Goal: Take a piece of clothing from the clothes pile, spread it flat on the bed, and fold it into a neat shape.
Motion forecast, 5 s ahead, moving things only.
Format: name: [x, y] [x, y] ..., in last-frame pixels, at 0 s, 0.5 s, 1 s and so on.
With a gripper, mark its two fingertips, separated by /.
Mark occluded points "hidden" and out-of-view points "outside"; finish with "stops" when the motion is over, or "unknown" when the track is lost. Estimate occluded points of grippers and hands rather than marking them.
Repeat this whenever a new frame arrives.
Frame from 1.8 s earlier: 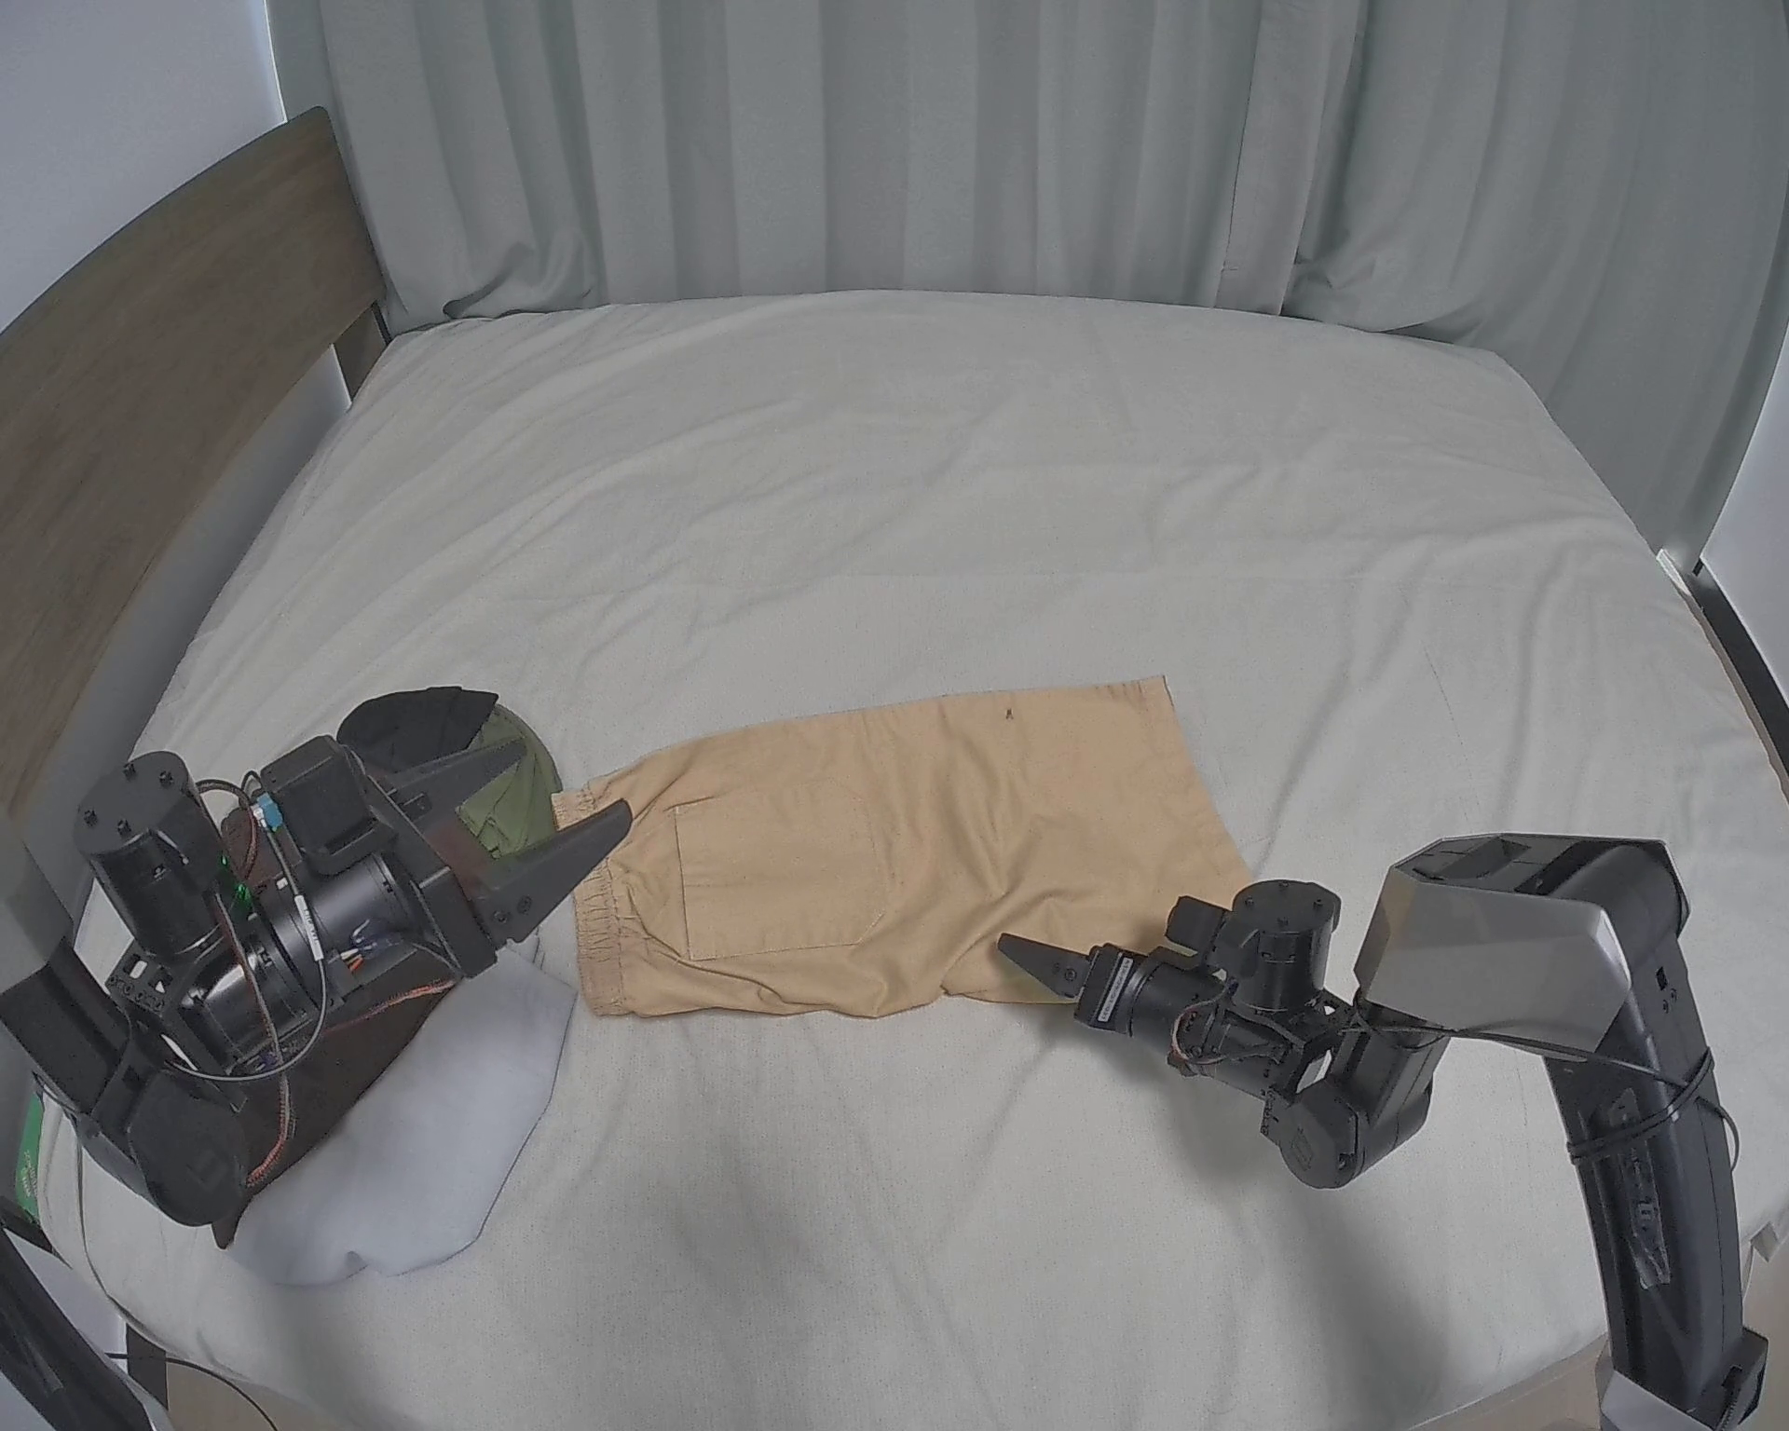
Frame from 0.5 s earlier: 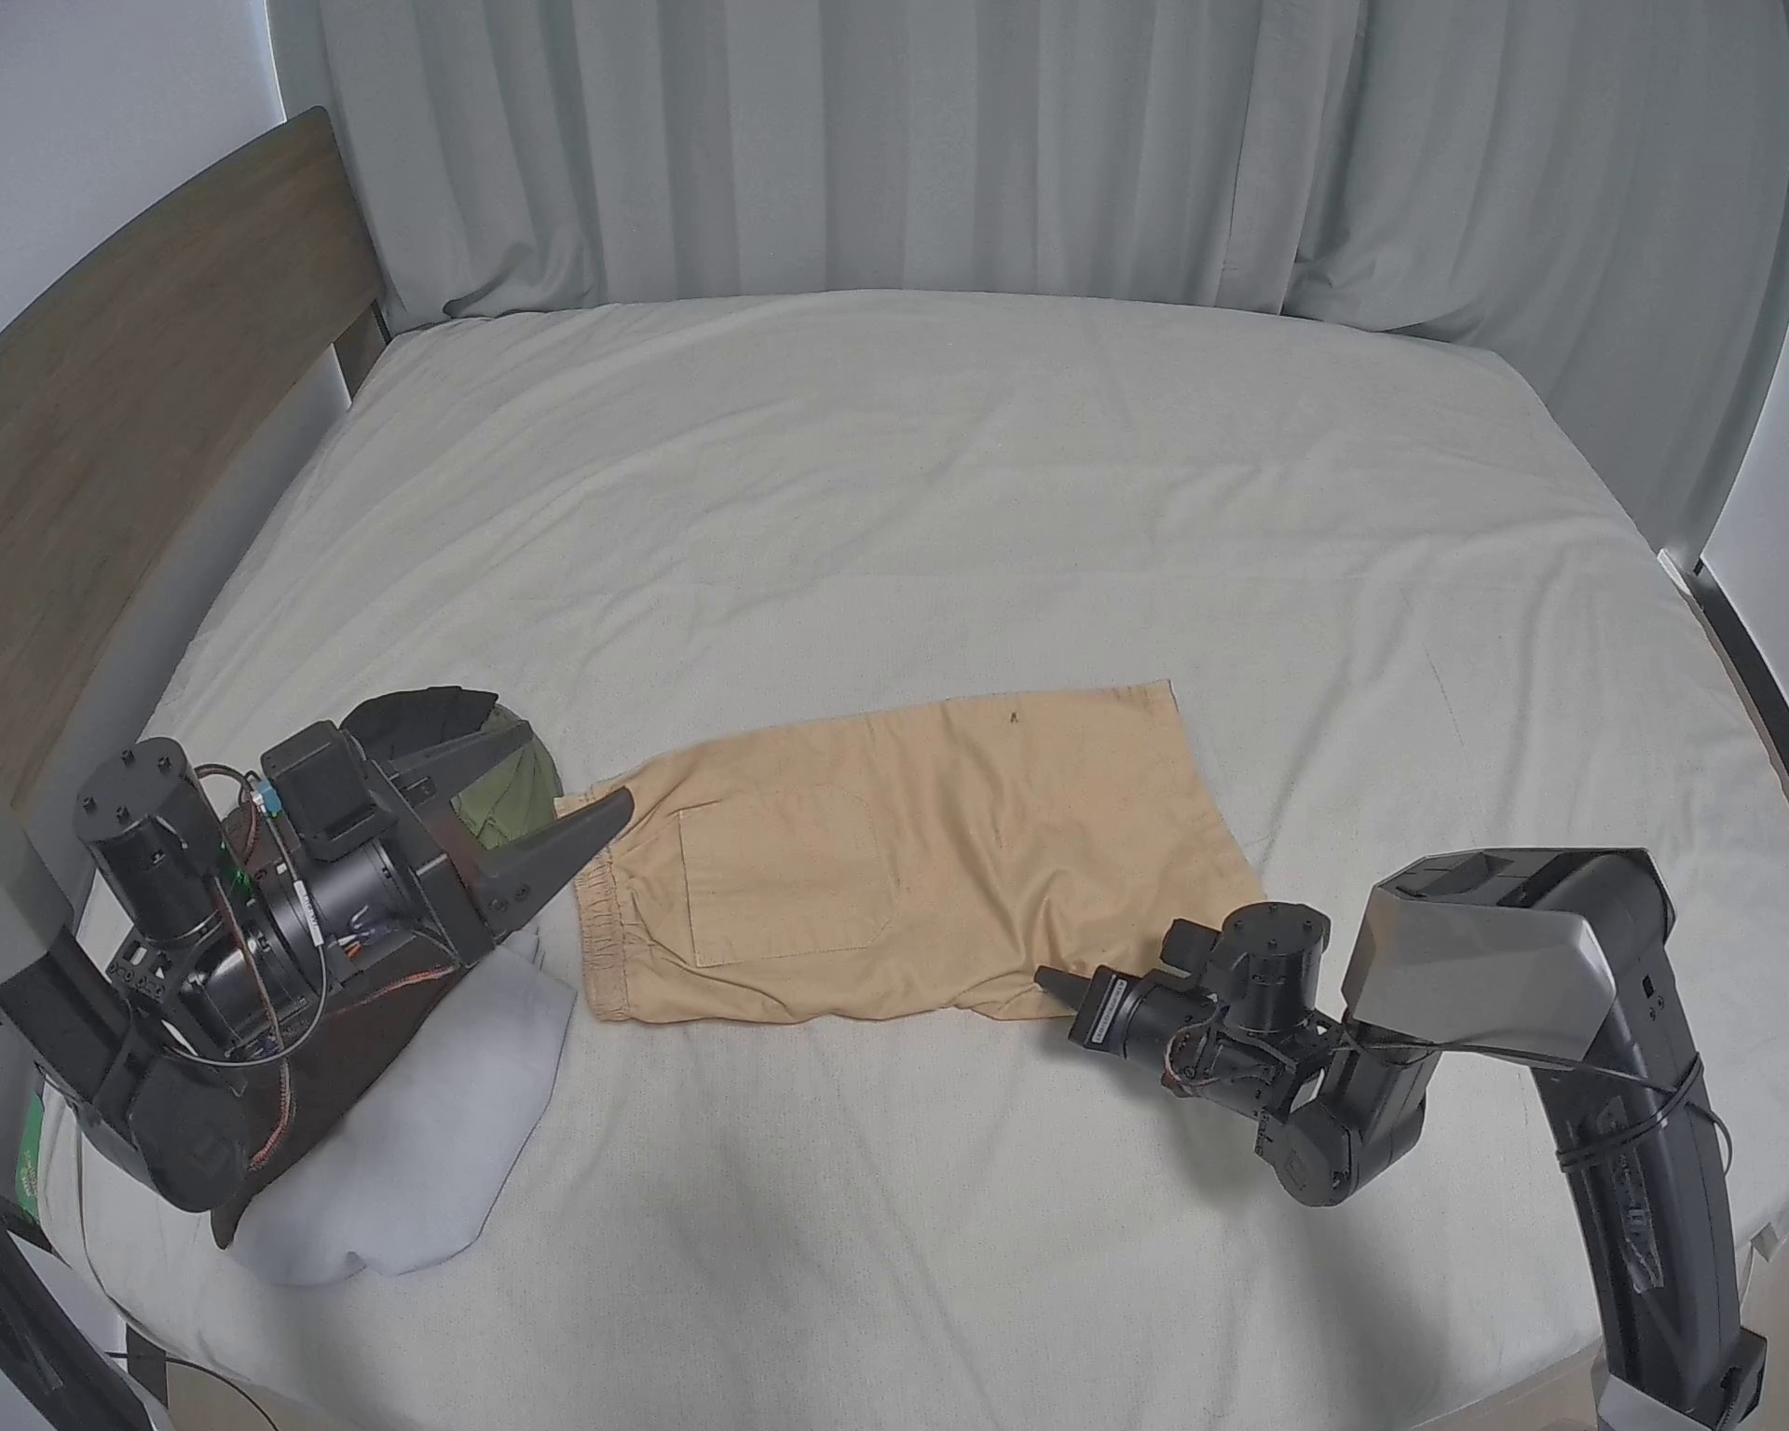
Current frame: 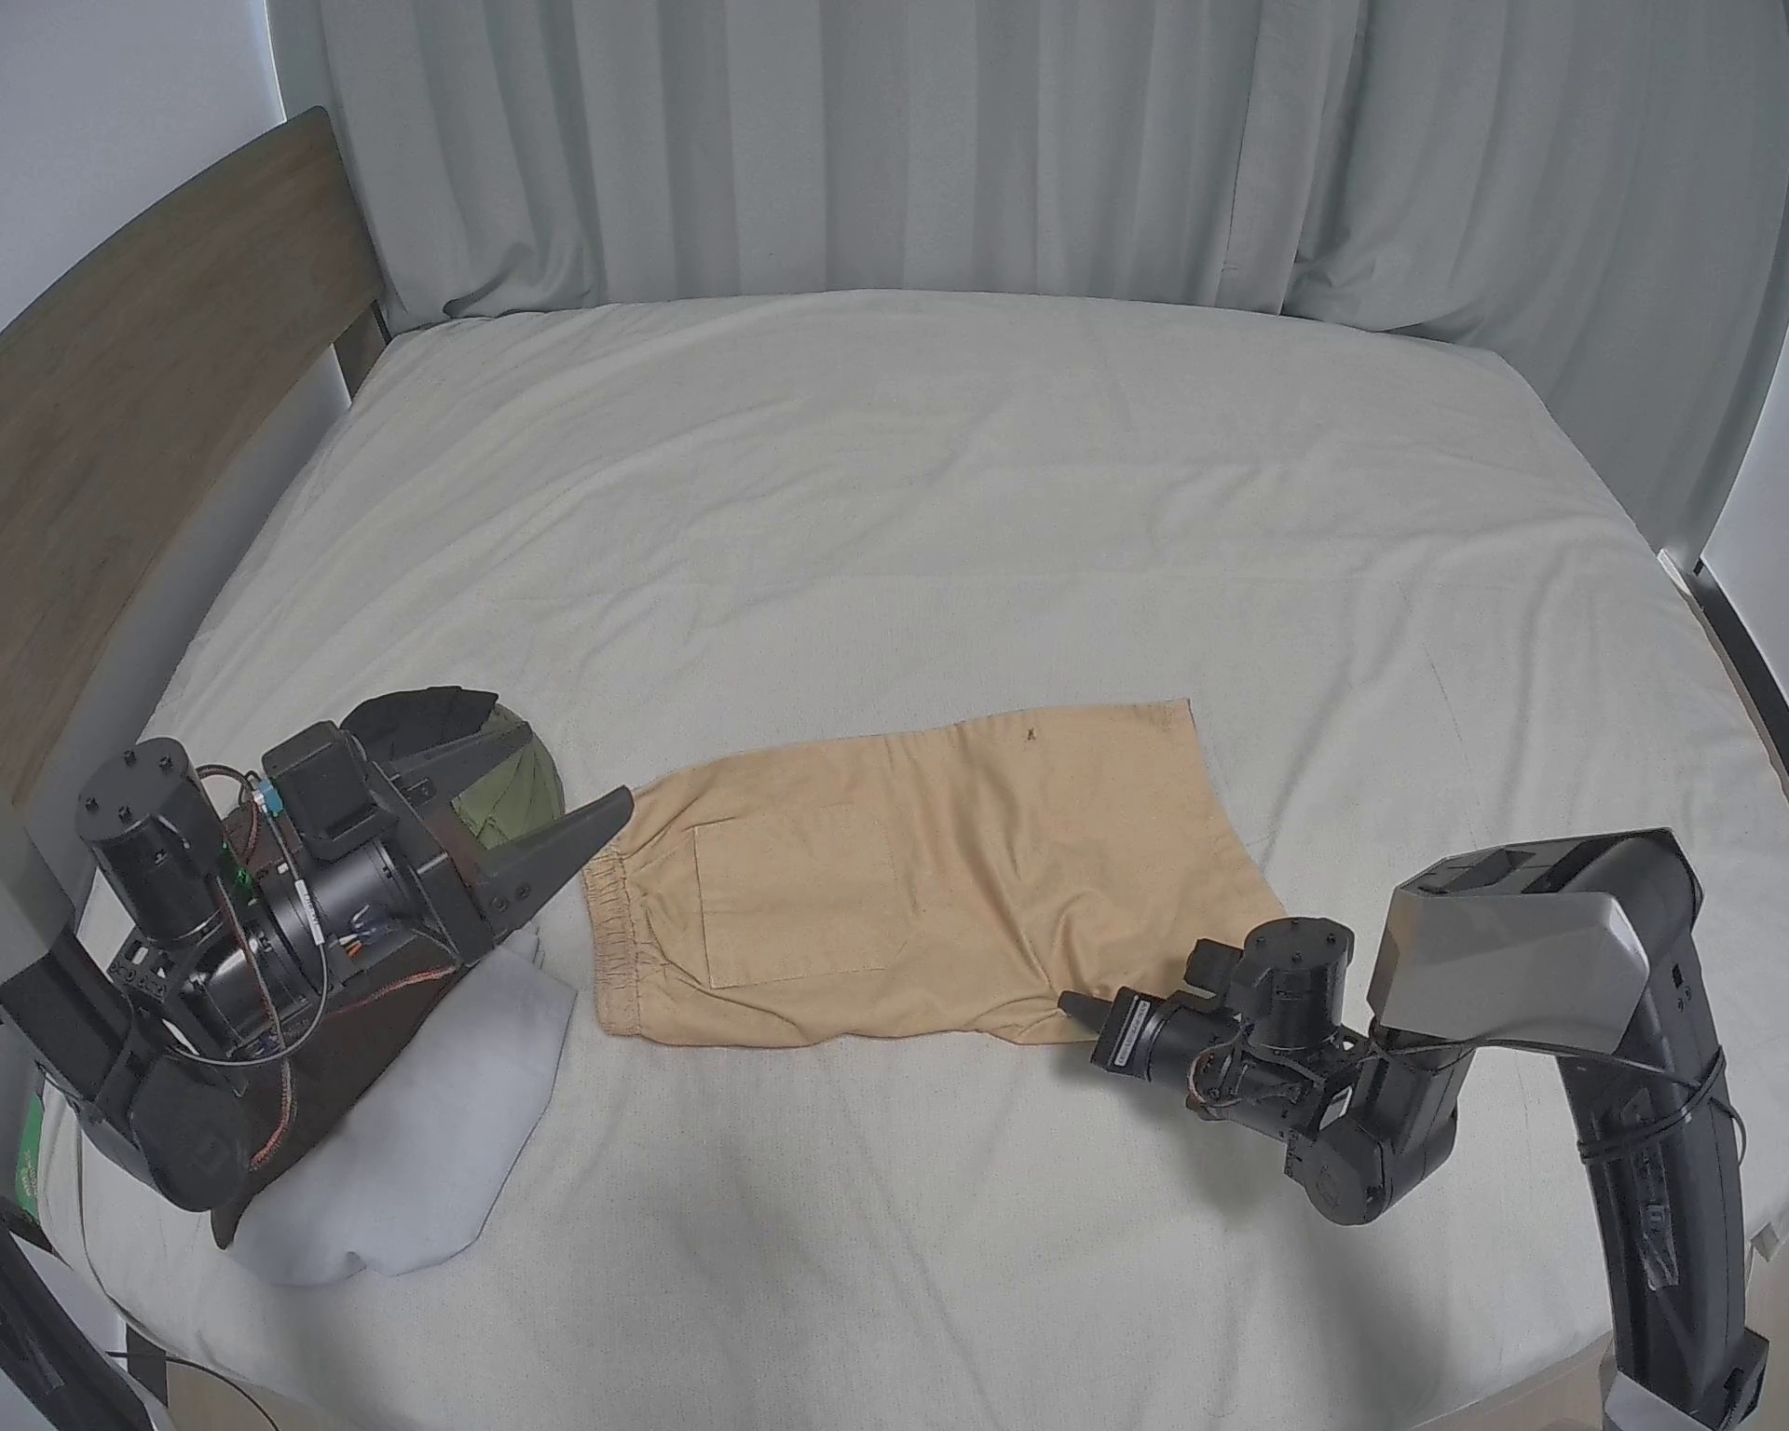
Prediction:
tan shorts: [936, 889] [957, 926] [977, 967] stops
robot's left gripper: [529, 737]/[624, 804] [531, 738]/[626, 804] [543, 745]/[635, 816] [539, 702]/[631, 767] [541, 712]/[632, 777] [548, 727]/[636, 785] [566, 759]/[651, 809] [609, 800]/[689, 778] [655, 861]/[738, 832] [640, 877]/[721, 846] [635, 890]/[715, 860]
robot's right gripper: [1068, 993]/[1074, 994] [1098, 1040]/[1104, 1041] [1118, 1102]/[1124, 1103] [1095, 1114]/[1151, 1122] [1032, 1195]/[1129, 1190] [1039, 1105]/[1134, 1090] [1124, 935]/[1204, 920] [1142, 903]/[1219, 893] stops

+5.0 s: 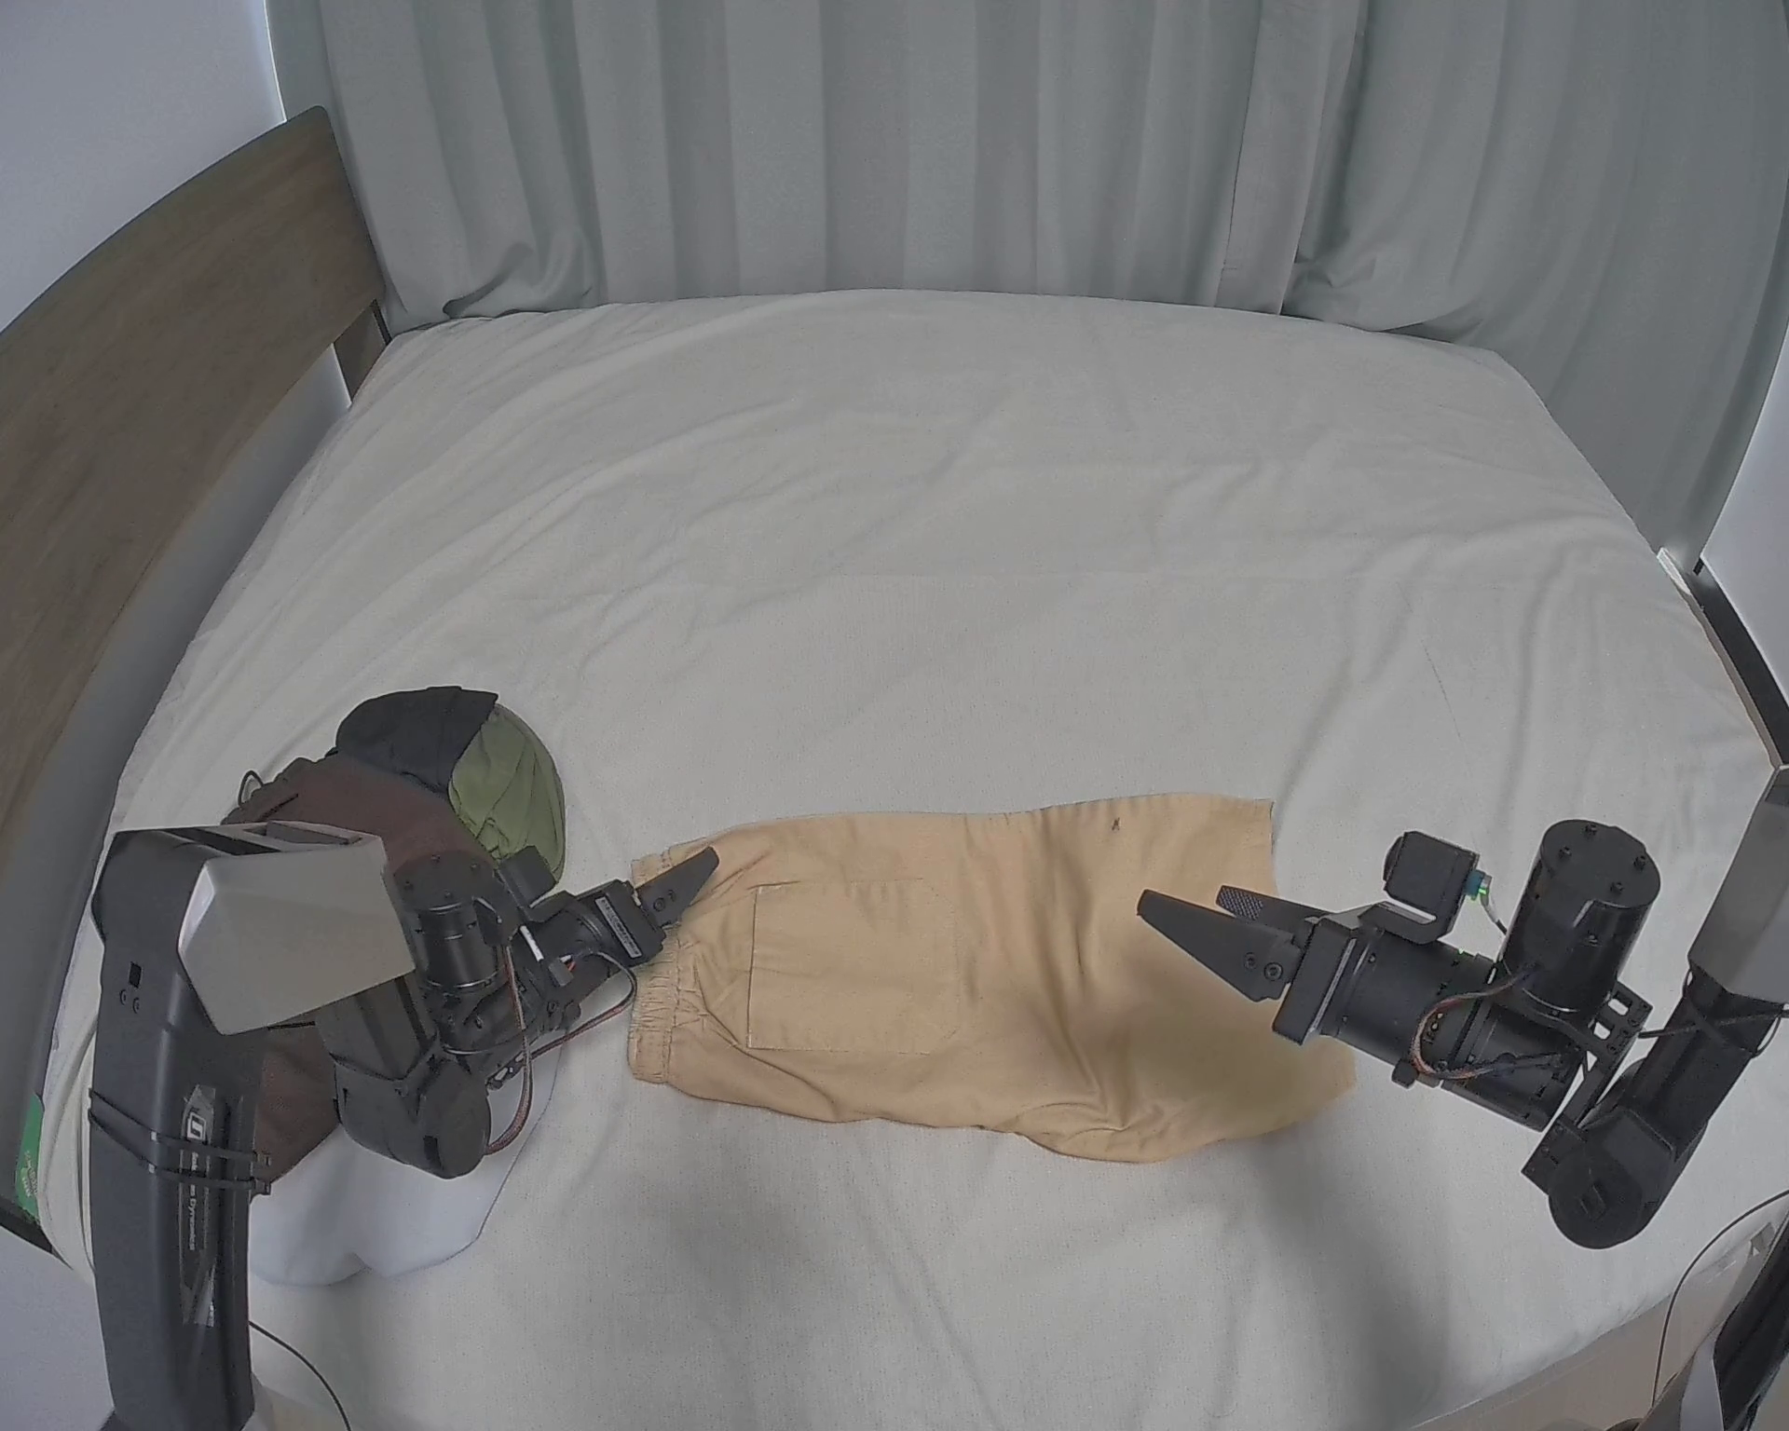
tan shorts: [984, 978] [984, 978] [984, 978] [984, 978] [978, 976] [963, 970] [948, 964] [928, 970] [898, 986] [847, 1014] [812, 1029]
robot's left gripper: [635, 890]/[715, 860] [630, 942]/[711, 916] [653, 1002]/[737, 978] [666, 994]/[747, 963] [700, 978]/[709, 975] [694, 972]/[704, 969] [662, 950]/[671, 946] [617, 938]/[626, 933] [603, 981]/[612, 977] [535, 997]/[544, 994] [487, 999]/[495, 996]
robot's right gripper: [1147, 896]/[1224, 889] [1144, 905]/[1221, 897] [1142, 911]/[1219, 903] [1142, 913]/[1219, 905] [1142, 920]/[1220, 911] [1141, 924]/[1219, 915] [1118, 959]/[1198, 946] [1090, 994]/[1174, 976] [1080, 1003]/[1164, 984] [1069, 1014]/[1155, 992] [1068, 1015]/[1154, 993]

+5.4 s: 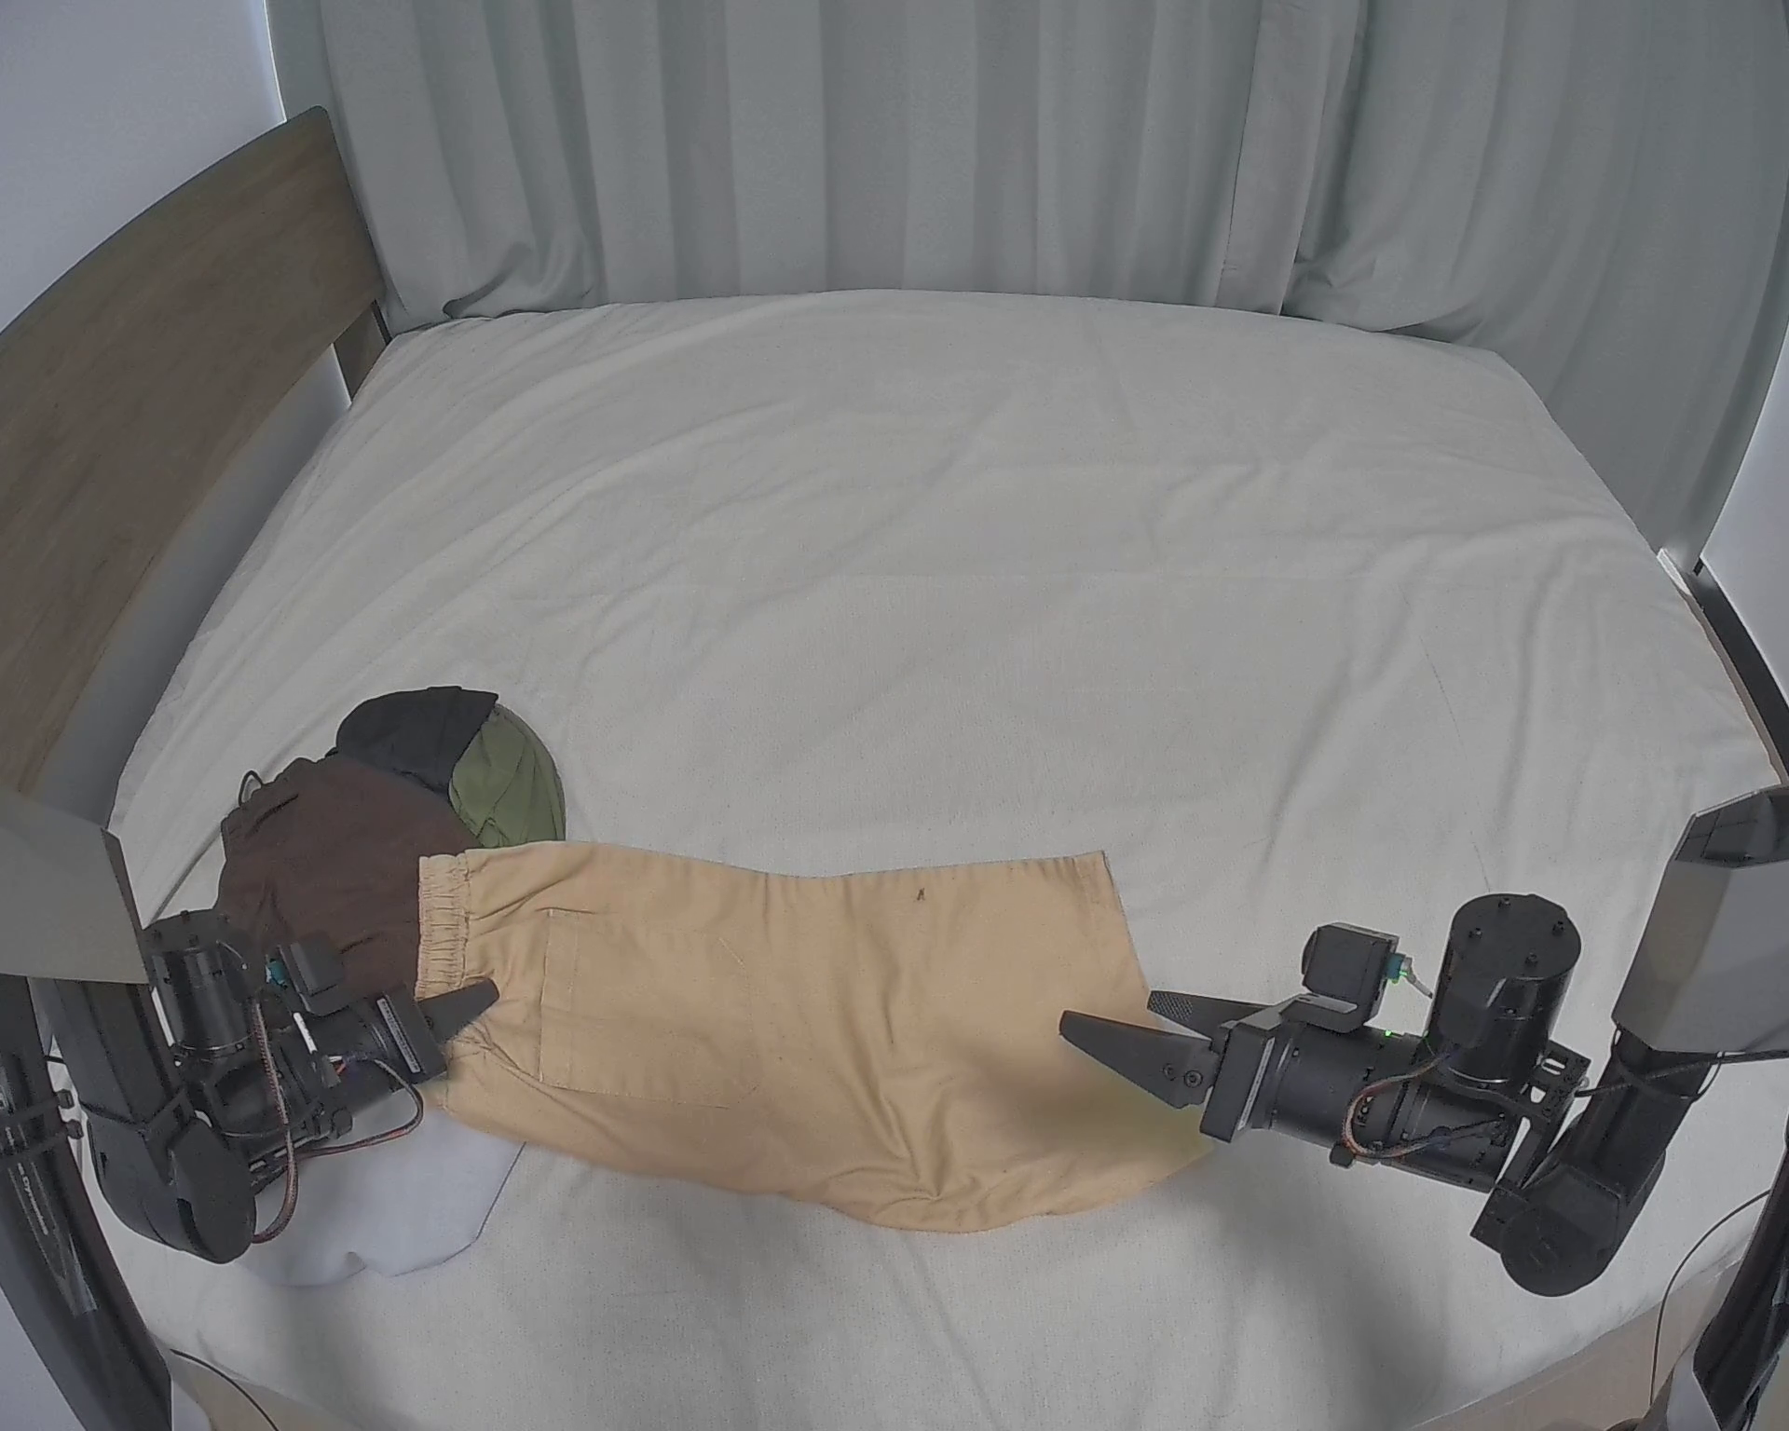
tan shorts: [808, 1029] [815, 1027] [822, 1026] [839, 1023] [861, 1020] [905, 1017] [942, 1015] [963, 1027] [978, 1037] stops
robot's left gripper: [484, 995]/[493, 993] [503, 982]/[511, 979] [531, 973]/[540, 971] [570, 963]/[579, 961] [620, 936]/[631, 934] [724, 903]/[734, 899] [805, 910]/[815, 906] [881, 937]/[892, 932] [934, 974]/[946, 970] [908, 998]/[985, 971] [886, 981]/[987, 951]
robot's right gripper: [1068, 1015]/[1153, 993] [1066, 1016]/[1152, 993] [1063, 1016]/[1149, 993] [1062, 1017]/[1148, 993] [1063, 1014]/[1149, 990] [1075, 988]/[1159, 967] [1090, 959]/[1173, 941] [1103, 944]/[1184, 929] [1105, 941]/[1186, 927] [1108, 938]/[1189, 925] [1101, 957]/[1182, 945]

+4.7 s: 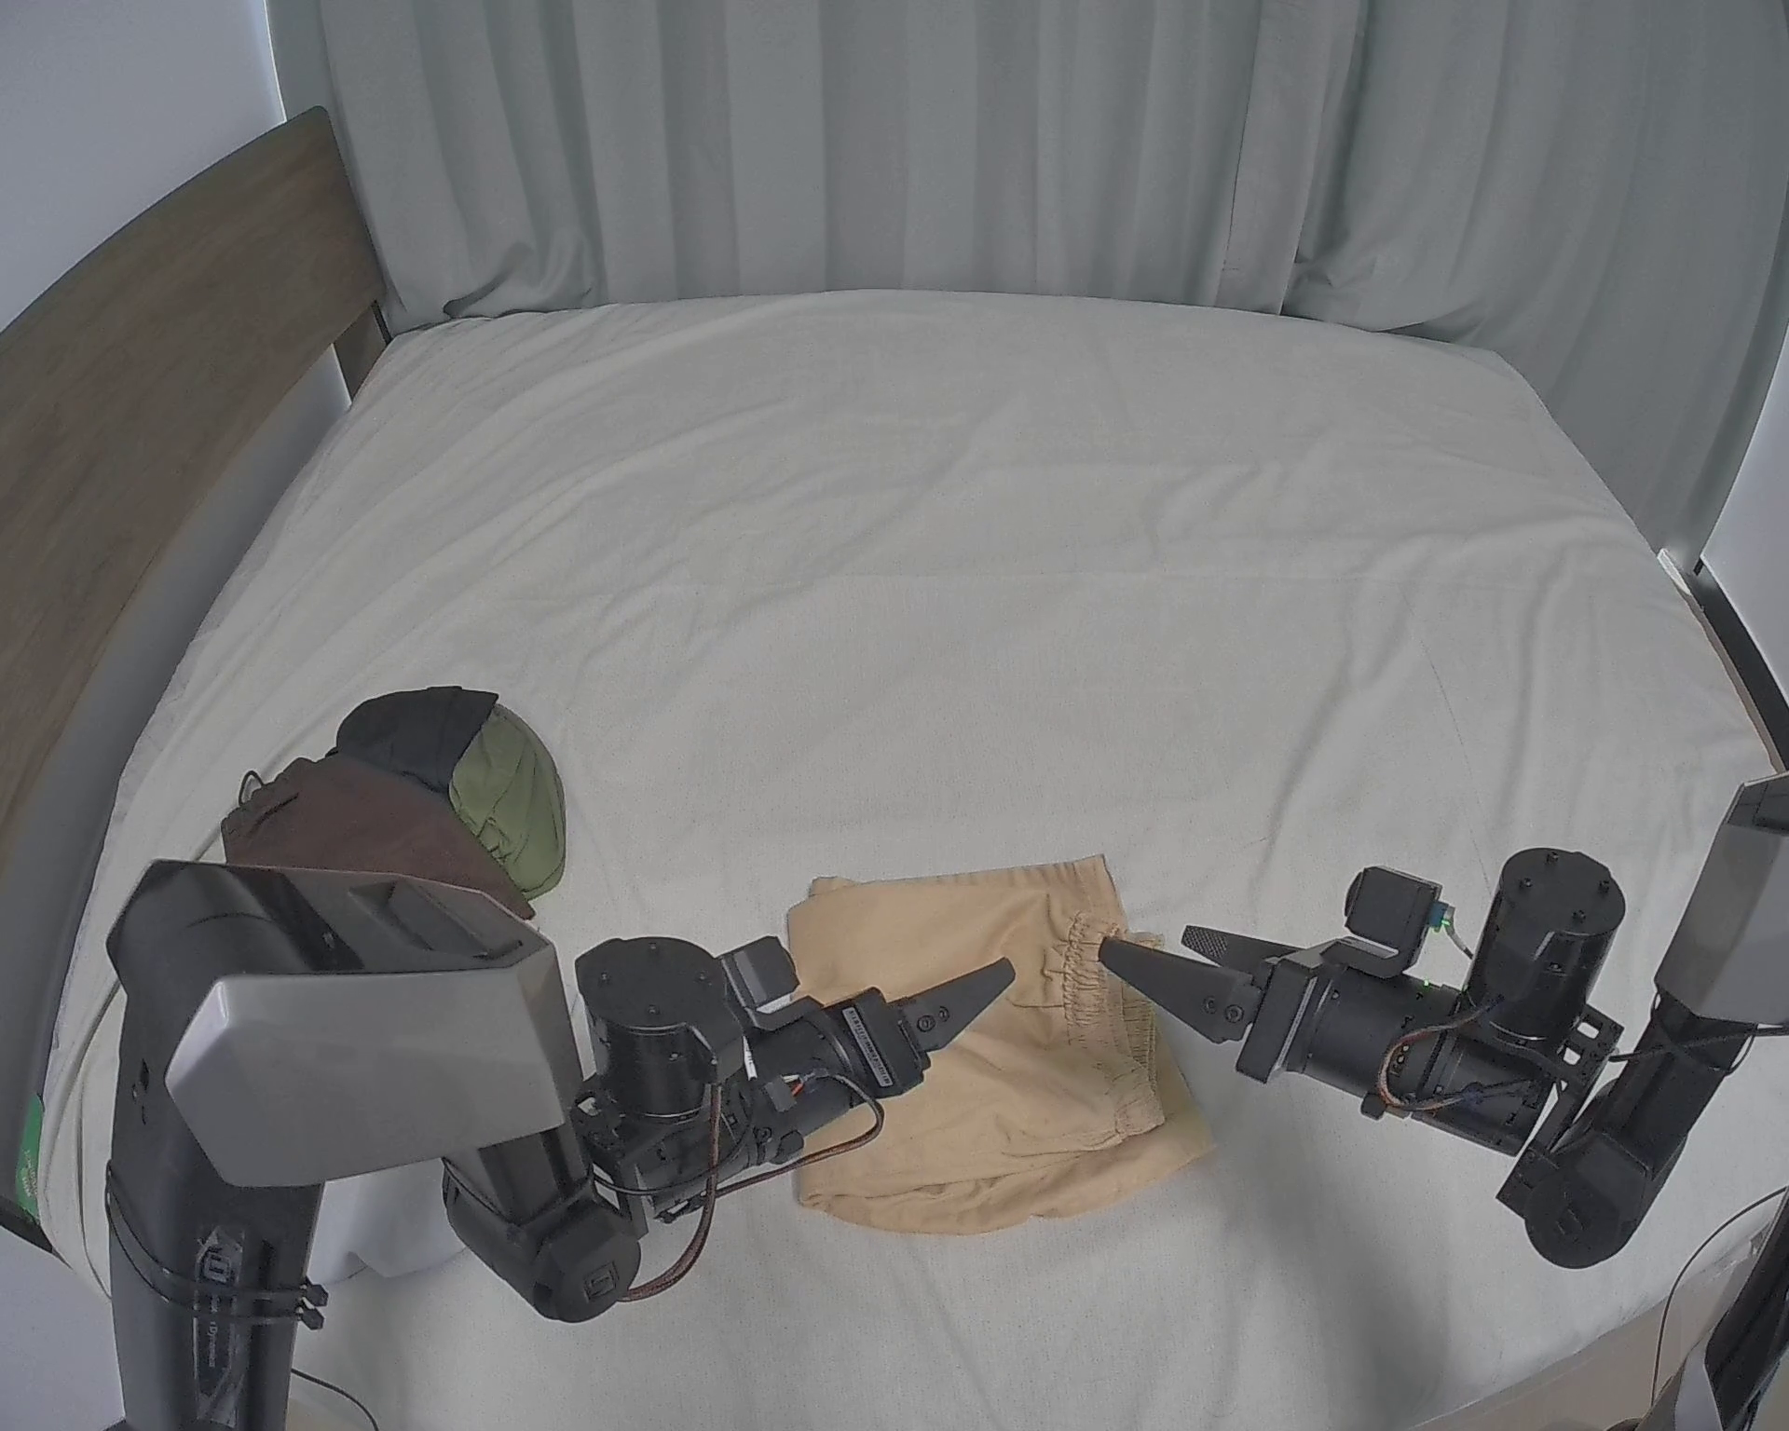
robot's left gripper: [909, 1006]/[1007, 974] [846, 925]/[959, 916] [730, 834]/[855, 918] [676, 820]/[794, 911] [662, 824]/[779, 912] [664, 827]/[781, 921] stops
robot's right gripper: [1108, 942]/[1189, 928] [1090, 968]/[1167, 969] [1058, 1031]/[1141, 1037] [1038, 1061]/[1120, 1082] [1034, 1102]/[1118, 1121] [1039, 1095]/[1125, 1113] [1087, 1173]/[1179, 1163] [1116, 1158]/[1206, 1157] [1080, 1111]/[1164, 1125] [1079, 1097]/[1120, 1106] [1087, 1105]/[1102, 1108]

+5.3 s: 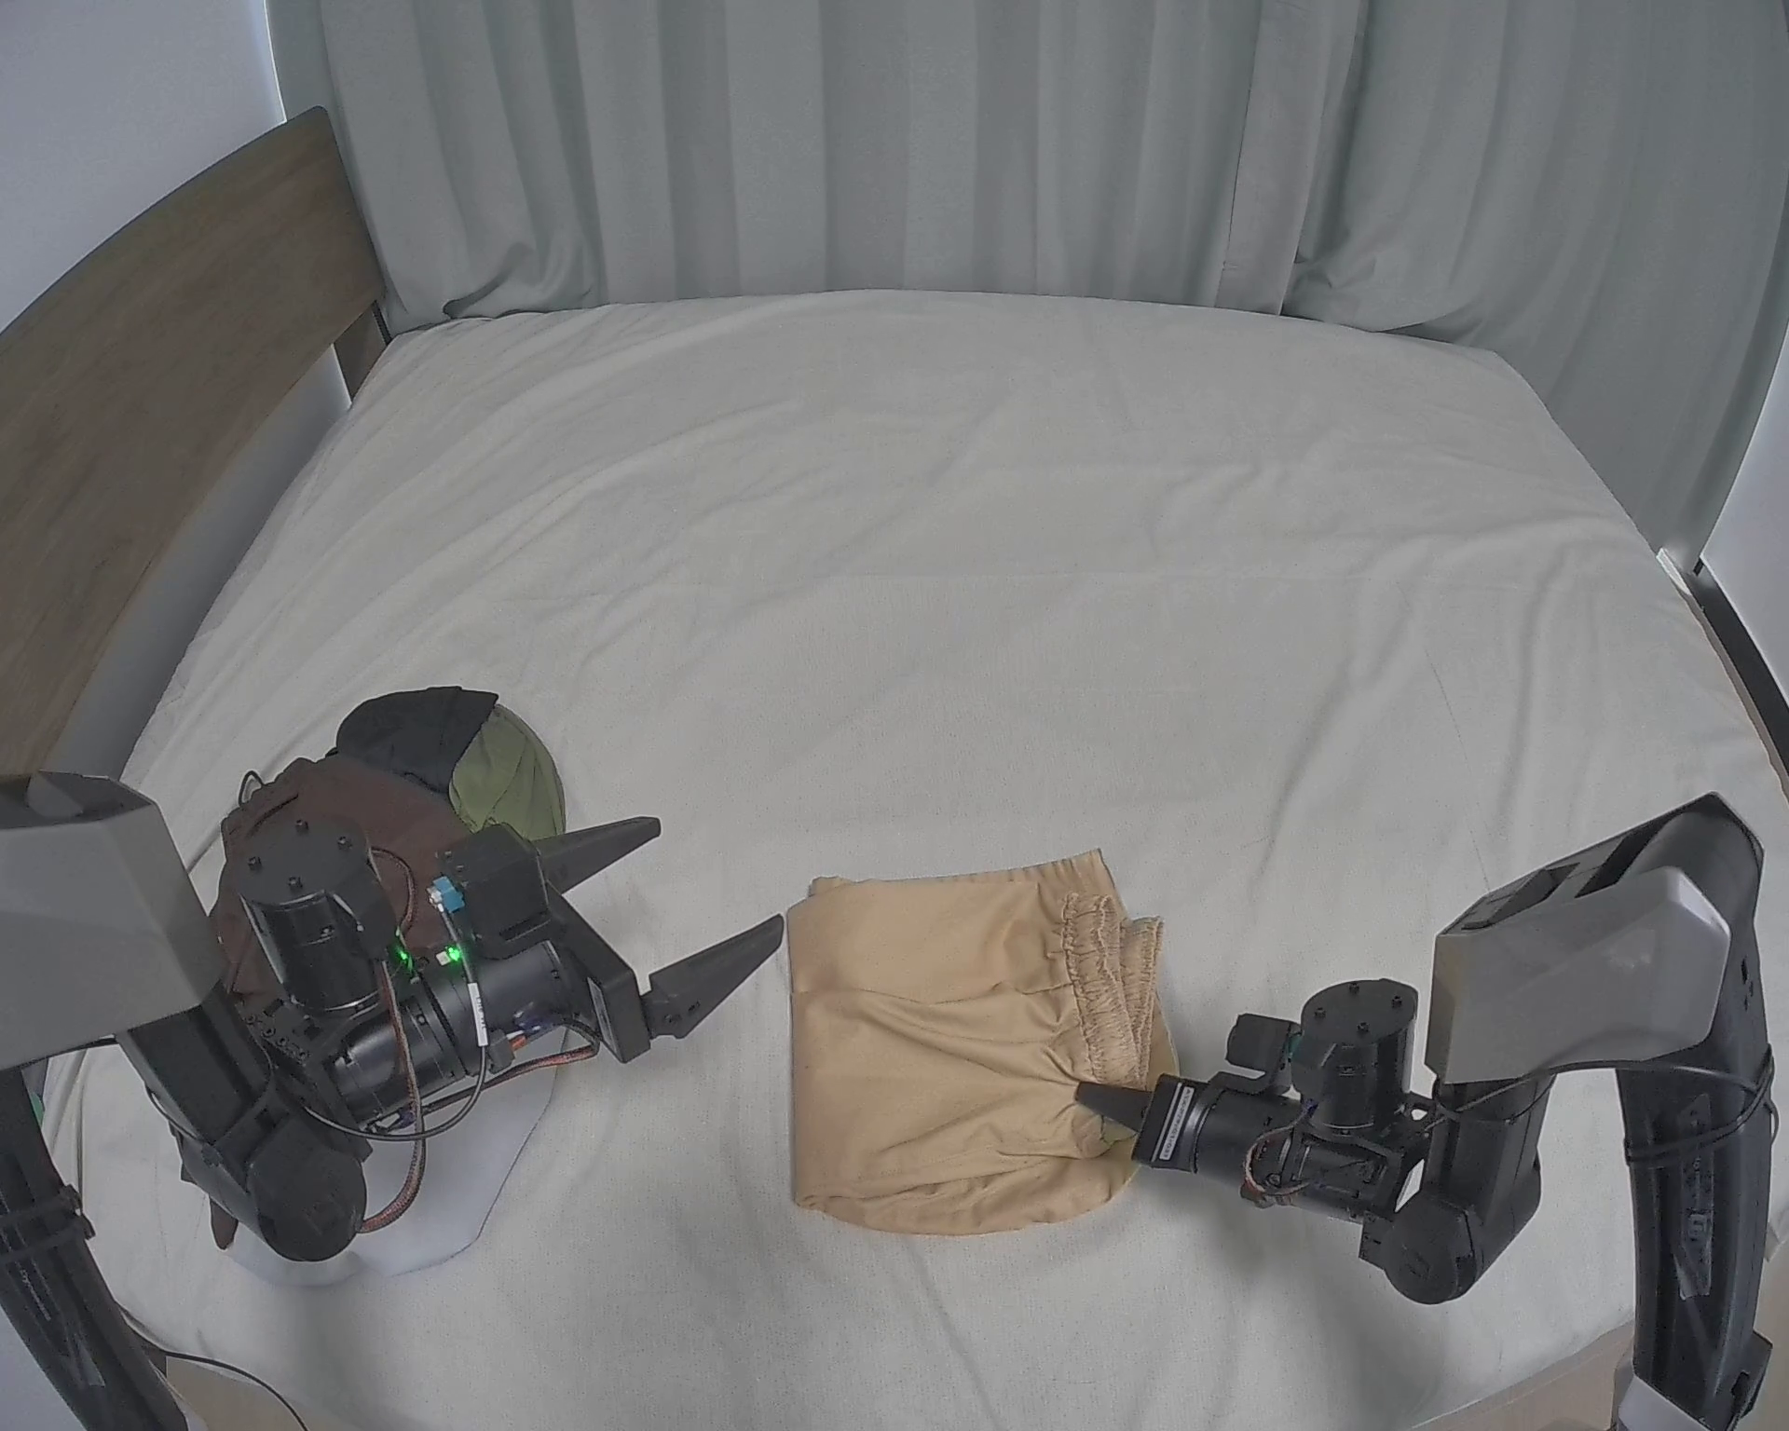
tan shorts: [978, 1045] [976, 1037] [970, 1031] [967, 1006] [959, 869] [934, 780] [934, 762] [934, 745] [938, 756] [945, 787] [950, 804]
robot's left gripper: [659, 832]/[776, 928] [657, 830]/[774, 926] [640, 811]/[758, 906] [617, 793]/[735, 884] [607, 791]/[725, 880] [588, 784]/[703, 872] stops
robot's right gripper: [1084, 1085]/[1099, 1087] [1077, 1054]/[1092, 1057] [1054, 1008]/[1068, 1009] [1052, 943]/[1061, 942] [1051, 799]/[1059, 799] [1012, 705]/[1021, 709] [995, 606]/[1004, 613] [1001, 638]/[1010, 644] [1024, 753]/[1033, 758] [1032, 794]/[1042, 798] [1015, 798]/[1063, 817]

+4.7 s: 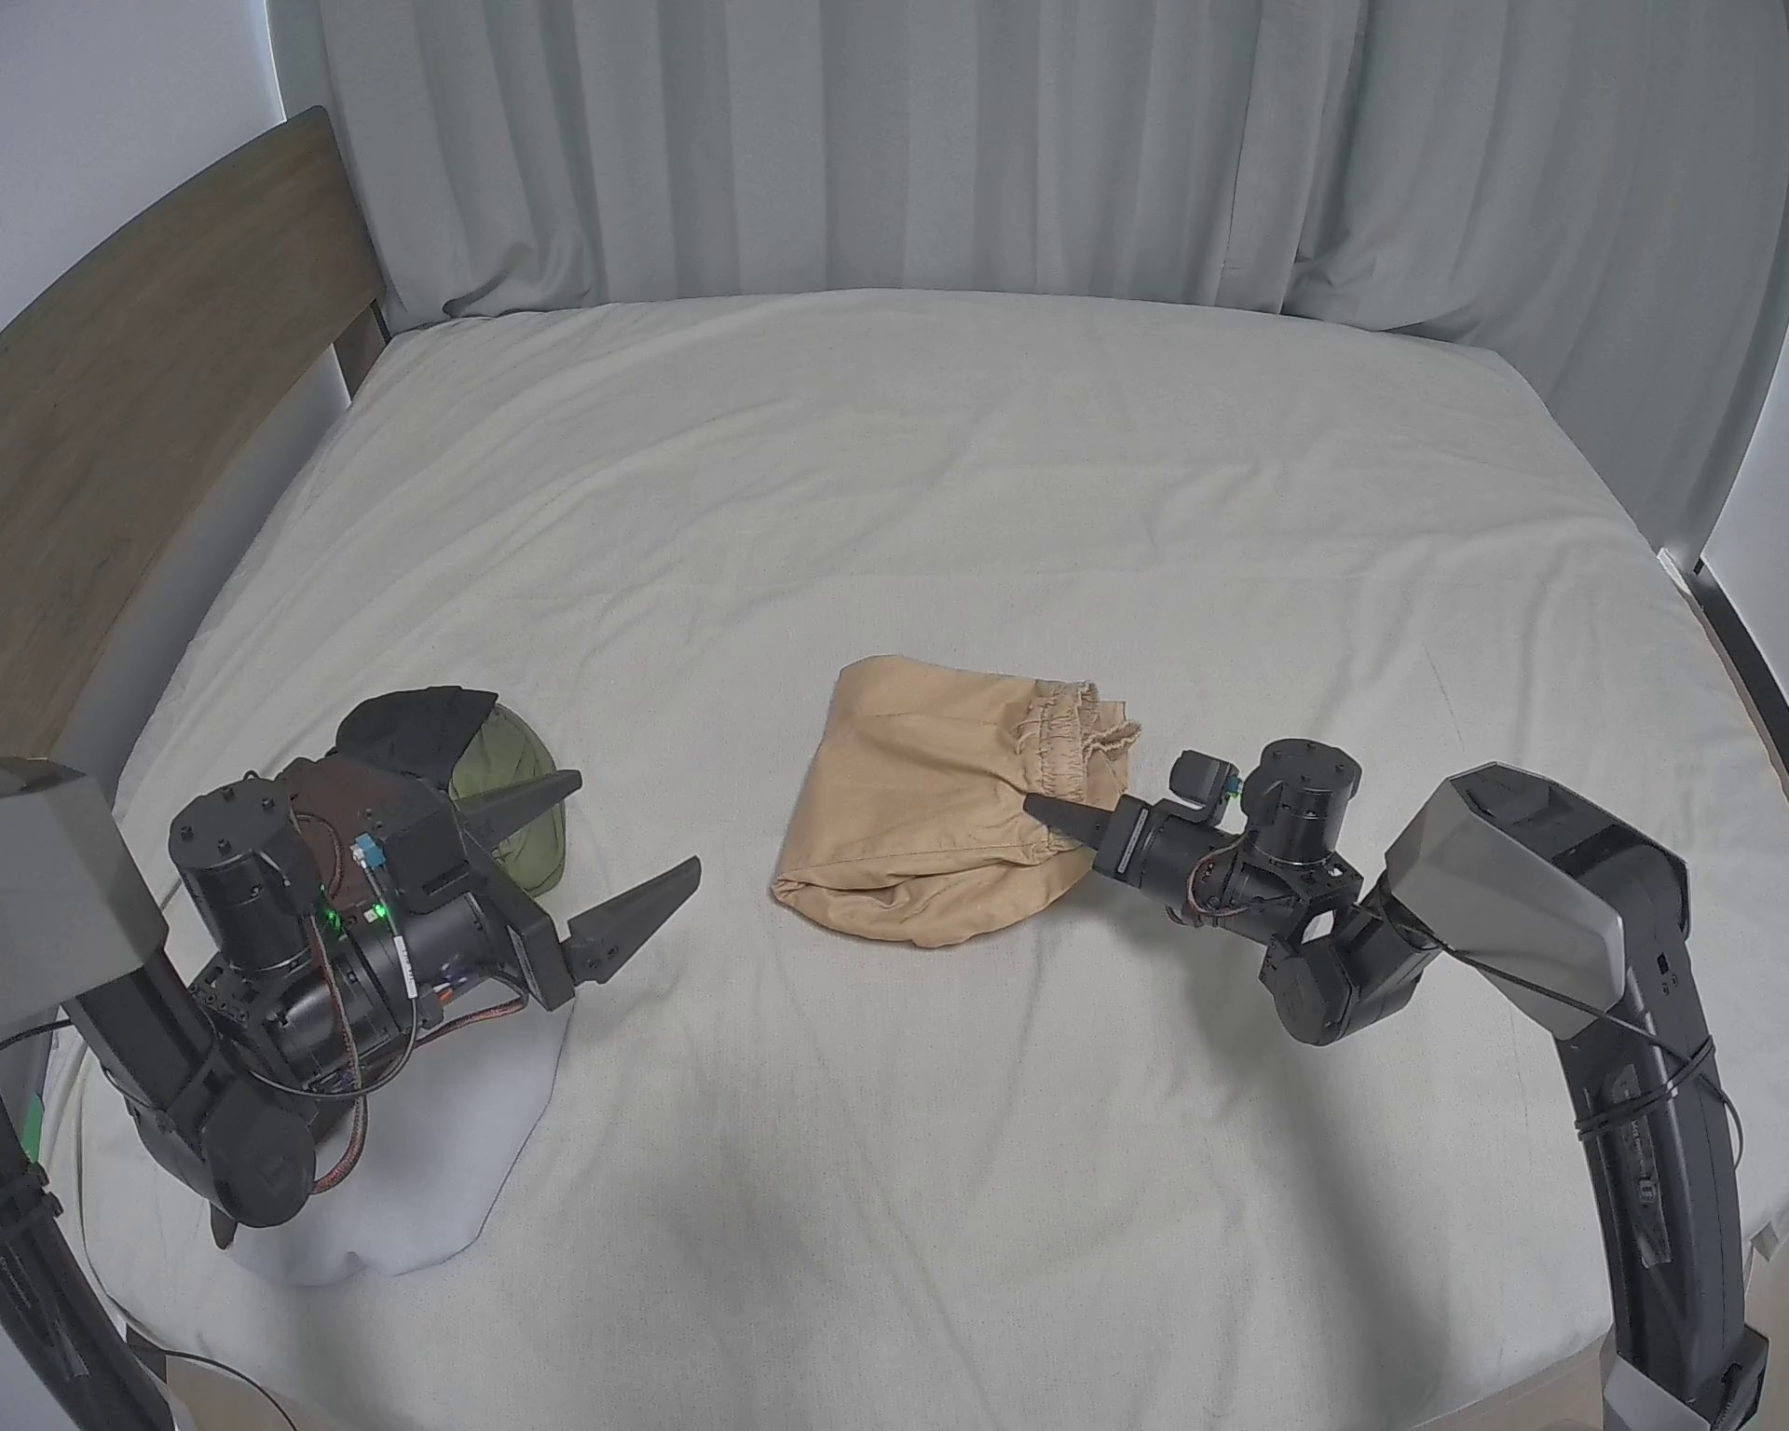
robot's left gripper: [581, 785]/[693, 870] [580, 786]/[693, 871] [579, 776]/[692, 863] [572, 756]/[687, 845] [573, 751]/[689, 841] [569, 748]/[685, 837] [571, 753]/[686, 842] [571, 743]/[687, 834] [579, 690]/[706, 807] [419, 660]/[546, 827] [228, 842]/[327, 1039]
robot's right gripper: [1034, 797]/[1044, 801] [1014, 814]/[1070, 835] [1041, 846]/[1101, 860] [1103, 824]/[1161, 837] [1078, 774]/[1137, 784] [991, 798]/[1060, 805] [993, 844]/[1063, 851] [1012, 695]/[1089, 701] [1118, 474]/[1211, 472] [1403, 547]/[1474, 514] [1662, 665]/[1708, 577]

